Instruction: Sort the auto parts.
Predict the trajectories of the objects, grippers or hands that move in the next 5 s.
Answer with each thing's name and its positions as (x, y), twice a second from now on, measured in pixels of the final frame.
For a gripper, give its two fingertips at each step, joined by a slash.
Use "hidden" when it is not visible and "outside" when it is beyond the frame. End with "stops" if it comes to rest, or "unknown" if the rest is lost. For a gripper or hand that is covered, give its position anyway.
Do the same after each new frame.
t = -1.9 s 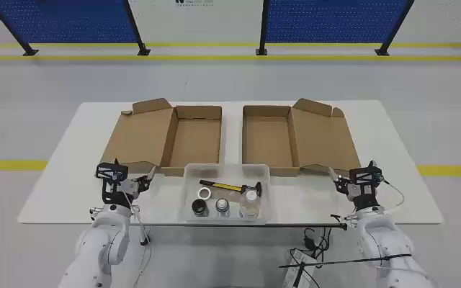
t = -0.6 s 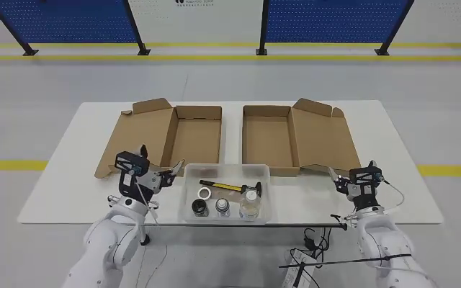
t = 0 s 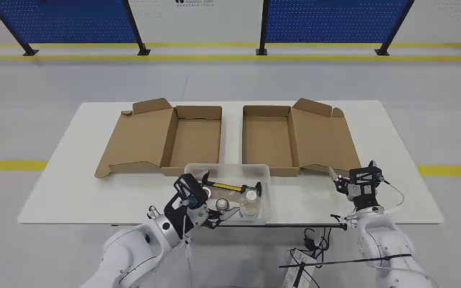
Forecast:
clear water bottle: (250, 205) (250, 205) (250, 205) (250, 205) (250, 205) (256, 205) (259, 201) (262, 197) (271, 204) stops
robot's left gripper: (209, 174)/(241, 218) (211, 177)/(243, 222) (243, 176)/(272, 225) (254, 173)/(281, 216) (247, 182)/(274, 223) (255, 191)/(271, 217) (257, 189)/(270, 211) (263, 178)/(279, 202) (274, 188)/(291, 220) (272, 188)/(289, 222) (270, 187)/(287, 221)

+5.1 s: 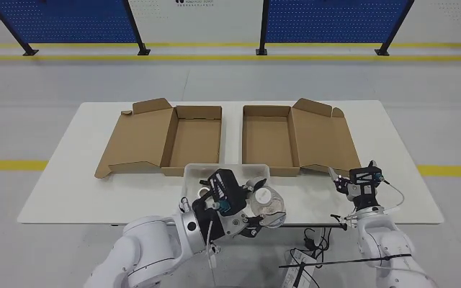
clear water bottle: (268, 207) (256, 187) (236, 156) (228, 143) (220, 137) (208, 134) (204, 141) (200, 145) (198, 148) stops
robot's left gripper: (269, 186)/(285, 220) (255, 167)/(273, 197) (229, 132)/(251, 152) (222, 129)/(245, 146) (208, 115)/(231, 128) (203, 119)/(225, 126) (199, 128)/(219, 133) (195, 131)/(215, 135) (192, 135)/(212, 138) (185, 136)/(219, 142) (187, 131)/(226, 141)

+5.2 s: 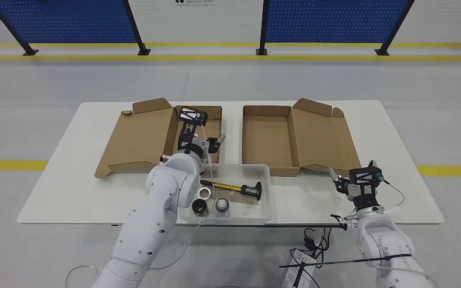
robot's left gripper: (188, 126)/(229, 140) (207, 164)/(243, 192) (205, 170)/(238, 201) (205, 170)/(238, 201) (205, 170)/(238, 201) (205, 170)/(238, 201) (205, 183)/(239, 209) (206, 192)/(239, 213) (212, 199)/(232, 211) (214, 201)/(232, 212) (217, 203)/(229, 211)

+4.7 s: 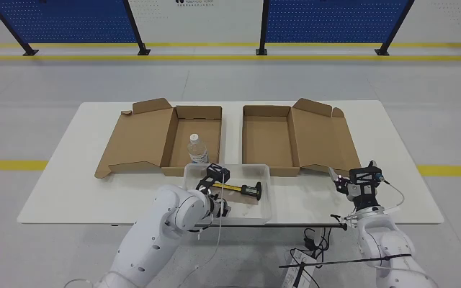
small dark bottle with white cap: (222, 207) (222, 207) (228, 204) (244, 218) (250, 228) (248, 230) (236, 216) (218, 194) (200, 172) (191, 164) (188, 166)
robot's left gripper: (214, 201)/(231, 212) (218, 202)/(230, 210) (222, 194)/(235, 204) (241, 207)/(252, 223) (250, 223)/(259, 244) (246, 221)/(254, 241) (245, 220)/(253, 240) (243, 217)/(252, 236) (204, 164)/(218, 175) (183, 162)/(198, 171) (184, 162)/(199, 172)

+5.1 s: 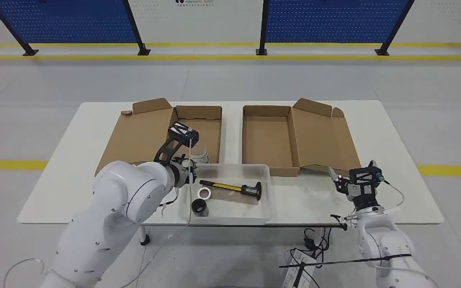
small dark bottle with white cap: (187, 166) (183, 159) (178, 153) (178, 152) (179, 152) (178, 153) (178, 155) (176, 156) (174, 157) (172, 160) (172, 160)
robot's left gripper: (183, 162)/(198, 171) (166, 146)/(181, 151) (170, 149)/(185, 153) (172, 151)/(186, 153) (173, 150)/(188, 152) (172, 151)/(186, 153) (172, 154)/(186, 156) (161, 154)/(193, 158) (157, 149)/(196, 153) (155, 144)/(198, 151) (185, 170)/(224, 189)

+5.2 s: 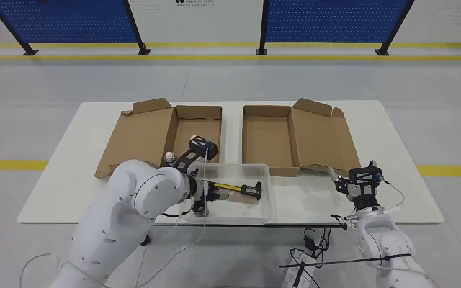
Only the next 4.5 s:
robot's left gripper: (192, 175)/(229, 199) (193, 176)/(229, 201) (196, 171)/(221, 210) (199, 170)/(216, 211) (199, 169)/(217, 210) (195, 166)/(210, 205) (192, 173)/(203, 210) (190, 176)/(199, 208) (192, 184)/(199, 209) (195, 191)/(200, 213)

